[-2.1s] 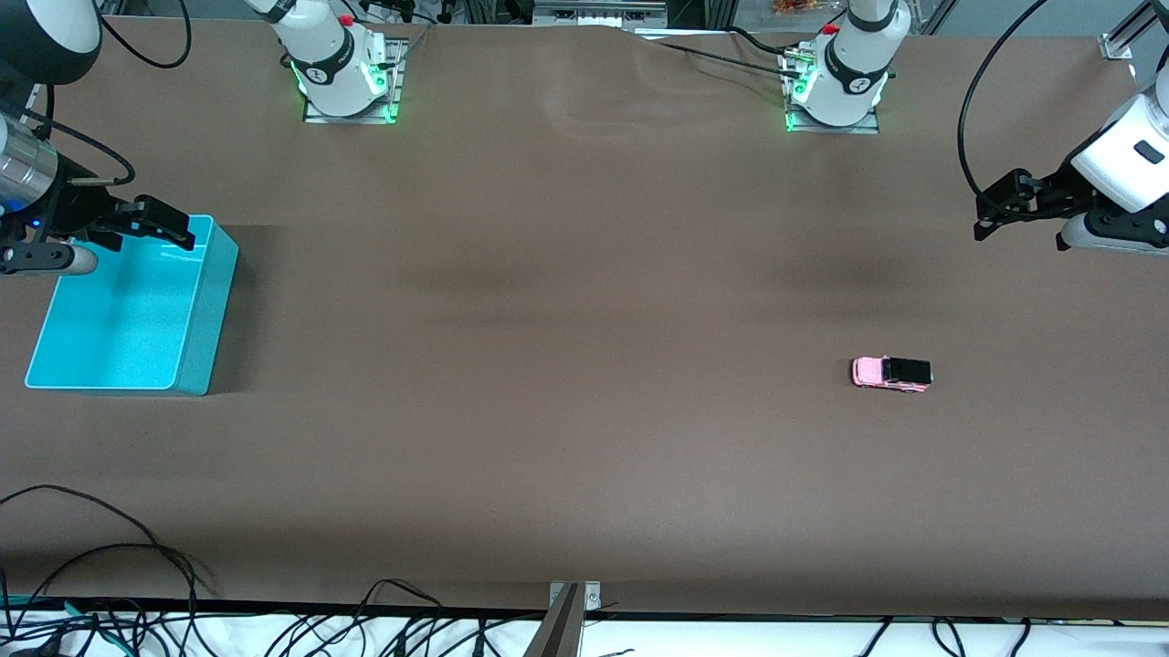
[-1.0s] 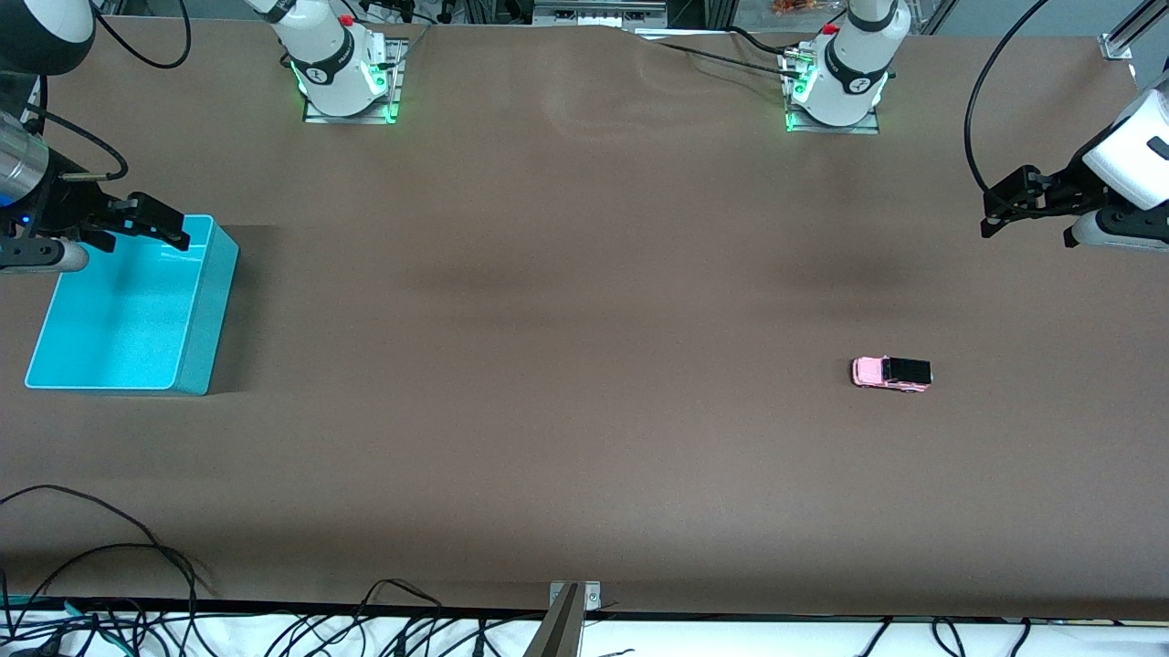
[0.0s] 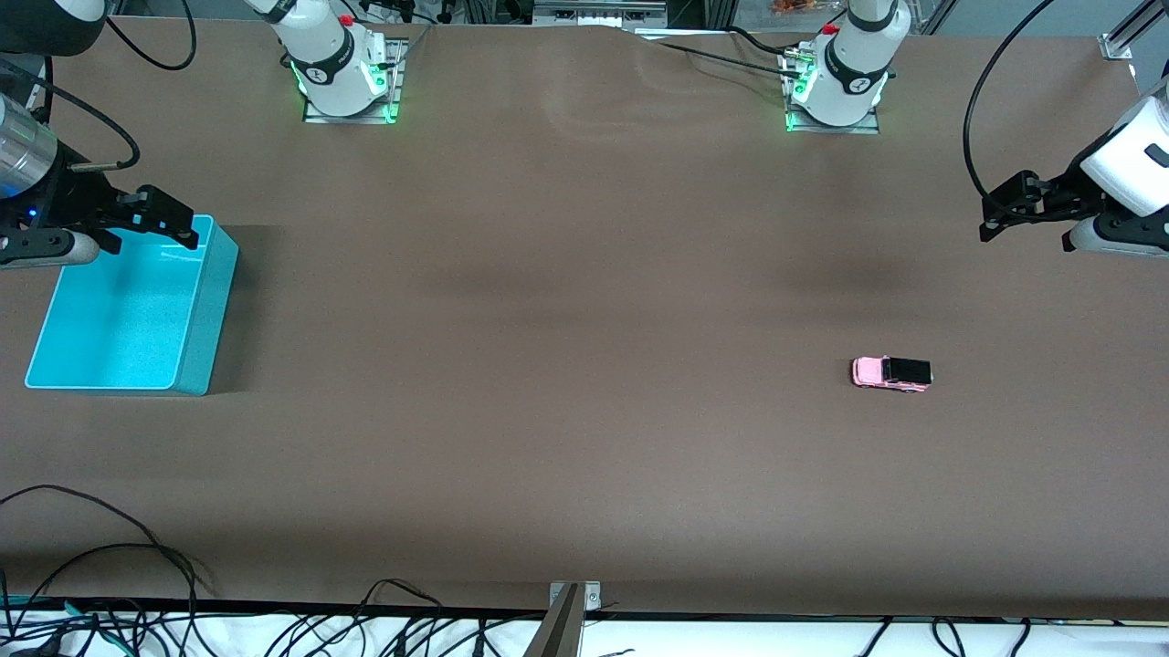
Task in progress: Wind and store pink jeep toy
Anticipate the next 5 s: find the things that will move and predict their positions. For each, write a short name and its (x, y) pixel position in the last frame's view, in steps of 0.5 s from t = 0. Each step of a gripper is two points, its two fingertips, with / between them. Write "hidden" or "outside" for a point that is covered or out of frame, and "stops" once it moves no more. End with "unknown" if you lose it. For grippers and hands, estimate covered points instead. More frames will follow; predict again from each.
robot's left gripper: (986, 234)/(1062, 243) (985, 234)/(1060, 243) (985, 234)/(1061, 243) (994, 231)/(1072, 241) (980, 238)/(1055, 248) (942, 259)/(1010, 270) (959, 263)/(1030, 273) (952, 270)/(1022, 282) (957, 289)/(1018, 315) (941, 313)/(990, 353) (924, 336)/(954, 384)

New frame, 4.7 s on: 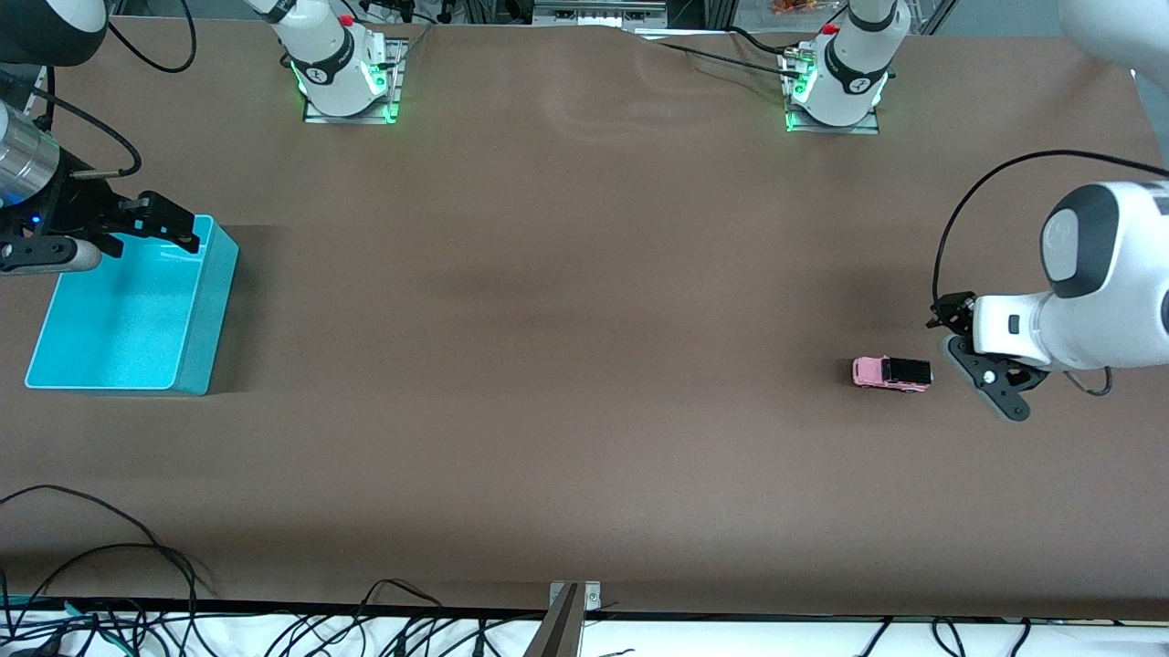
pink toy jeep: (891, 374) (891, 374) (891, 374) (891, 374) (891, 374) (894, 374) (910, 374) (944, 375) (975, 376) (990, 376) (1011, 374)
robot's left gripper: (935, 323)/(975, 369) (920, 339)/(943, 389) (906, 343)/(915, 391) (902, 350)/(903, 397) (898, 362)/(898, 389) (898, 363)/(897, 388) (910, 363)/(910, 388) (946, 364)/(948, 389) (980, 364)/(983, 389) (997, 364)/(1000, 389) (1018, 363)/(1022, 388)

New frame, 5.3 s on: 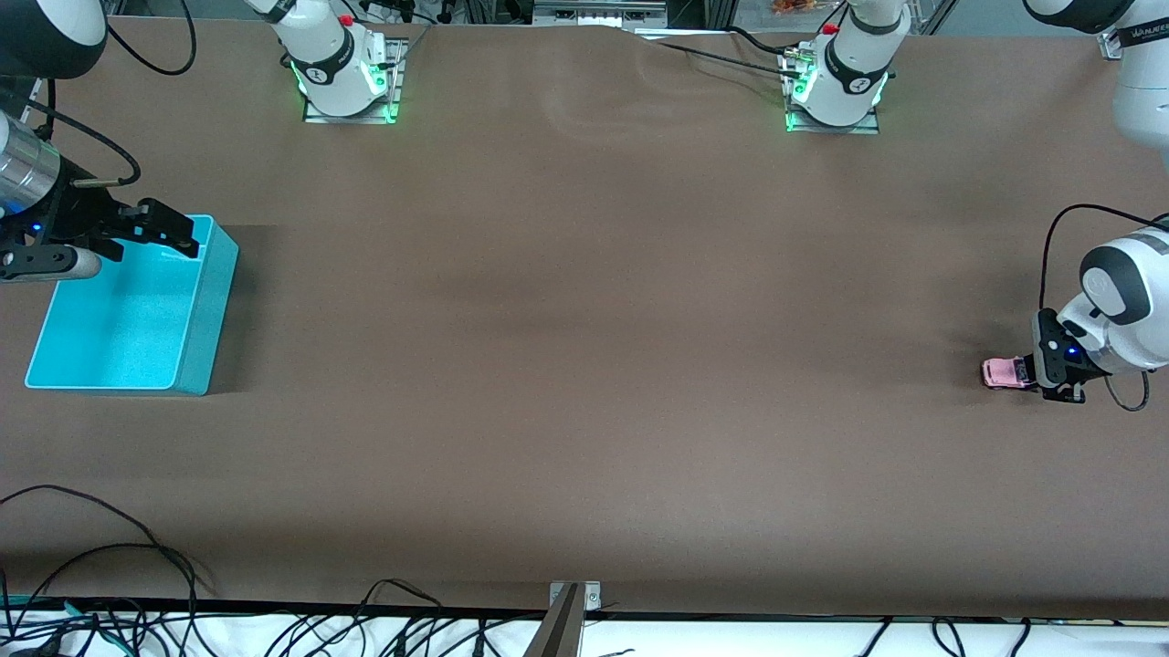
pink toy jeep: (1023, 374) (1029, 373) (1023, 370) (967, 368) (852, 366) (691, 359) (498, 348) (305, 336) (256, 332) stops
robot's left gripper: (1029, 362)/(1032, 387) (1034, 362)/(1038, 387) (1033, 347)/(1039, 389) (1049, 343)/(1055, 390) (1074, 355)/(1086, 406) (1082, 365)/(1104, 421) (1079, 356)/(1115, 413) (1069, 347)/(1113, 402) (1071, 347)/(1123, 399) (1080, 351)/(1138, 398) (1056, 349)/(1122, 384)

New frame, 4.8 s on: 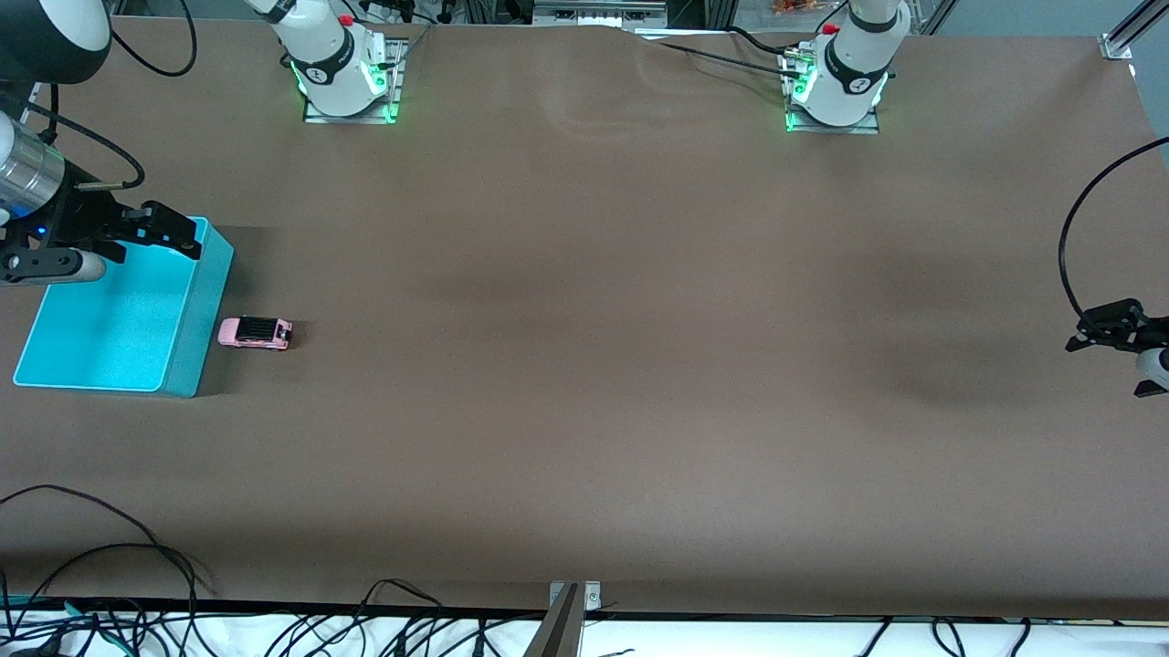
robot's left gripper: (1073, 345)/(1136, 387) (1020, 355)/(1089, 378) (1003, 302)/(1075, 308) (1023, 225)/(1098, 228) (999, 228)/(1071, 232) (991, 238)/(1062, 242) (995, 247)/(1067, 251) (999, 260)/(1072, 264) (997, 264)/(1070, 268) (1002, 275)/(1074, 277) (1012, 283)/(1084, 284)
robot's right gripper: (126, 256)/(194, 252) (136, 268)/(202, 265) (171, 285)/(232, 283) (226, 297)/(279, 296) (238, 307)/(280, 325) (255, 304)/(275, 342) (251, 295)/(262, 336) (254, 302)/(262, 342) (253, 308)/(259, 343) (253, 315)/(256, 338) (262, 310)/(274, 330)

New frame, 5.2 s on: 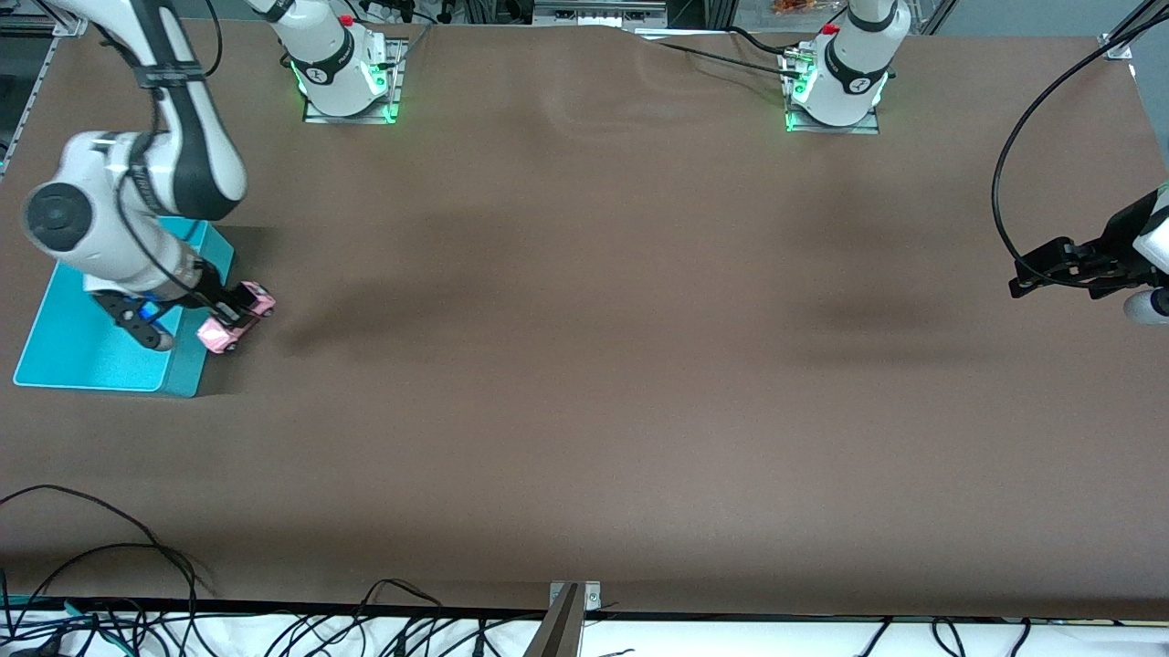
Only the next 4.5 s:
pink toy jeep: (236, 318) (93, 285) (133, 291) (146, 291) stops
robot's left gripper: (1015, 289)/(1087, 290) (1015, 291)/(1087, 292) (1015, 292)/(1087, 293) (1008, 293)/(1077, 294) (1014, 295)/(1082, 294) (1018, 289)/(1088, 289) (1002, 273)/(1072, 272) stops
robot's right gripper: (230, 298)/(249, 317) (79, 266)/(110, 278) (133, 274)/(160, 282) (133, 273)/(161, 280) (127, 271)/(155, 277) (114, 266)/(162, 276) (104, 254)/(163, 262) (112, 243)/(176, 253) (113, 228)/(170, 246) (108, 233)/(170, 244)

